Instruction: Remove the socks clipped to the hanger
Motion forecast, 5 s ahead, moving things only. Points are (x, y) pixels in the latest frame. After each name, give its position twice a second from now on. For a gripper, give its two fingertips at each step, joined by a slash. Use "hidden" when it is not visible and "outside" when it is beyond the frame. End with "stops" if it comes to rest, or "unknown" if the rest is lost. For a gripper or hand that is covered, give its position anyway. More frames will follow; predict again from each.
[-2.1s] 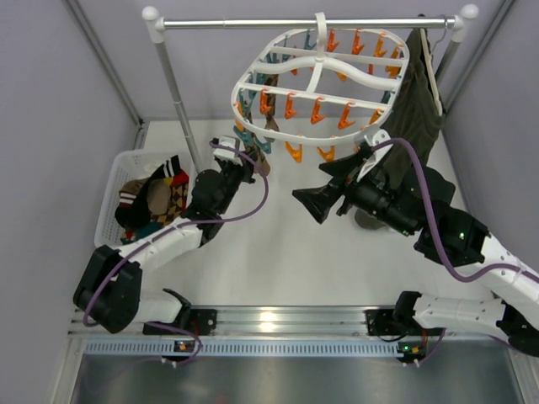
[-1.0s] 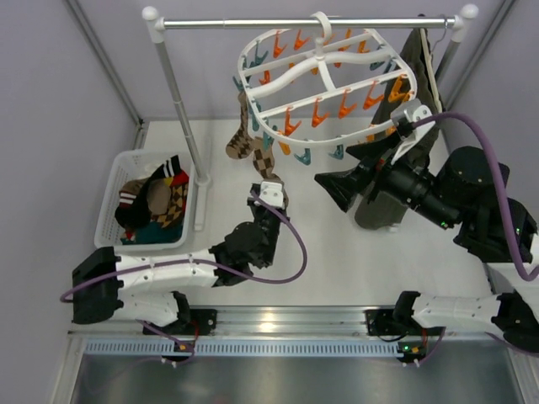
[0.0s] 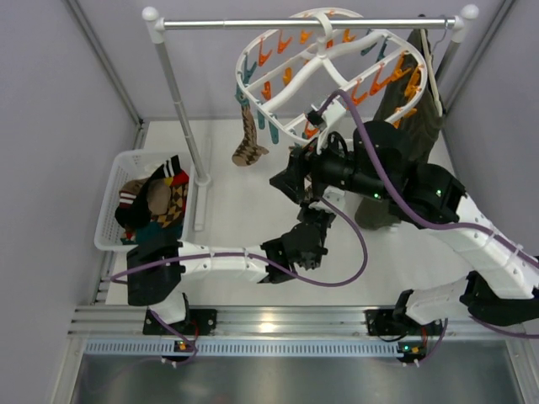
brown argyle sock: (307, 180) (302, 183) (294, 183) (288, 182) (290, 185) (294, 190) (298, 194) (300, 194) (293, 203) (249, 206) hidden
brown argyle sock: (248, 138) (252, 142) (252, 138) (256, 144) (248, 146) (251, 144) (247, 147) (251, 149) (252, 150) (252, 154) (252, 166)
white oval clip hanger: (330, 77) (331, 72) (330, 70) (328, 72) (324, 72) (320, 72) (319, 71) (321, 70) (324, 70) (323, 75) (325, 85)
robot's left gripper: (320, 187)/(320, 187) (313, 190)/(313, 190) (301, 192)/(301, 192) (293, 193)/(293, 193) (296, 197)/(296, 197) (299, 200)/(299, 200) (303, 202)/(303, 202) (306, 204)/(306, 204) (303, 209)/(303, 209) (250, 189)/(250, 189) (165, 167)/(165, 167)
robot's right gripper: (271, 179)/(291, 161) (274, 163)/(297, 150) (276, 158)/(302, 147) (281, 162)/(309, 154) (283, 154)/(310, 150) (285, 150)/(310, 149) (288, 142)/(308, 143) (297, 136)/(309, 138) (301, 134)/(307, 135) (298, 138)/(313, 138) (306, 152)/(334, 148)

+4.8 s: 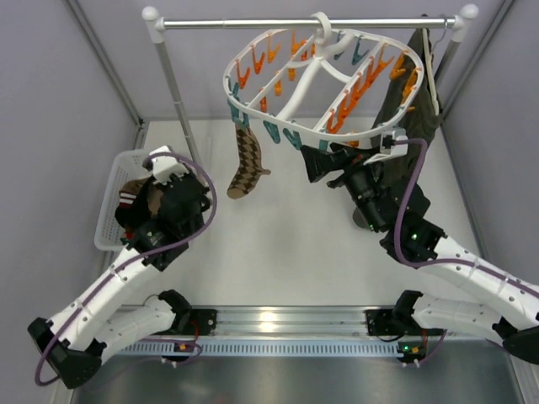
brown argyle sock: (190, 177) hidden (147, 203) hidden (139, 205) stops
brown argyle sock: (247, 163) (254, 163) (249, 154) (255, 159) (252, 156) (254, 159) (255, 159) (279, 180) (287, 181) stops
white oval clip hanger: (323, 85) (326, 85) (326, 85) (324, 85) (324, 85) (323, 85) (319, 85) (326, 83) (323, 79) (325, 75) (324, 73)
robot's left gripper: (188, 170)/(188, 170) (135, 171)/(141, 166) (142, 171)/(166, 150) (211, 155)/(233, 155) (241, 156)/(266, 168) (255, 142)/(274, 153) (264, 147)/(264, 147) (288, 174)/(288, 174) (299, 178)/(299, 178) (295, 184)/(295, 185) (292, 185)/(292, 186)
robot's right gripper: (304, 145)/(332, 142) (302, 177)/(330, 166) (319, 190)/(345, 176) (334, 204)/(360, 185) (329, 214)/(352, 190) (313, 217)/(336, 193) (315, 209)/(338, 184) (316, 188)/(338, 159) (286, 159)/(310, 135) (262, 157)/(282, 139) (263, 156)/(286, 137)

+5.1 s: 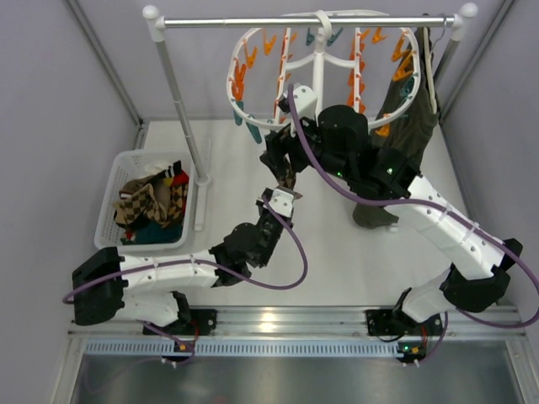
brown argyle sock: (286, 185) (287, 191) (285, 197) (281, 206) (250, 203) (173, 182) (116, 167) (154, 198) stops
robot's left gripper: (292, 185)/(292, 185) (295, 189)/(295, 189) (296, 192)/(296, 192) (296, 194)/(296, 195) (268, 202)/(269, 202) (186, 174)/(186, 174) (121, 161)/(121, 160) (158, 195)/(158, 195) (153, 192)/(160, 186) (133, 169)/(159, 152) (147, 180)/(180, 173)
robot's right gripper: (262, 157)/(284, 138) (258, 148)/(280, 133) (259, 141)/(275, 132) (261, 135)/(268, 132) (255, 141)/(273, 132) (261, 154)/(290, 135) (295, 180)/(318, 153) (336, 210)/(355, 179) (341, 218)/(360, 187) (341, 202)/(368, 180) (371, 190)/(410, 186)

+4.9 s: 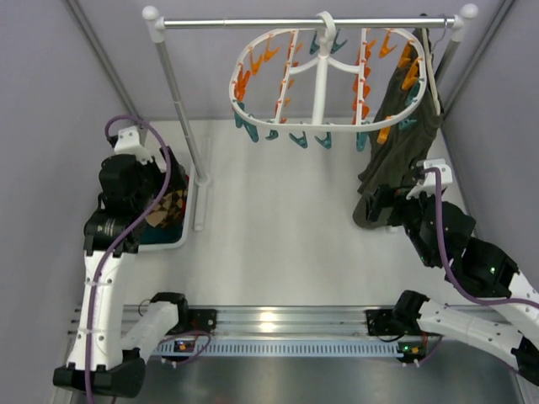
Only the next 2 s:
robot's left gripper: (149, 176)/(182, 168) (144, 203)/(180, 201) (147, 213)/(182, 213) stops
robot's right gripper: (366, 190)/(405, 185) (397, 189)/(439, 190) (419, 200)/(463, 204) (420, 204)/(463, 208) (415, 207)/(458, 209)

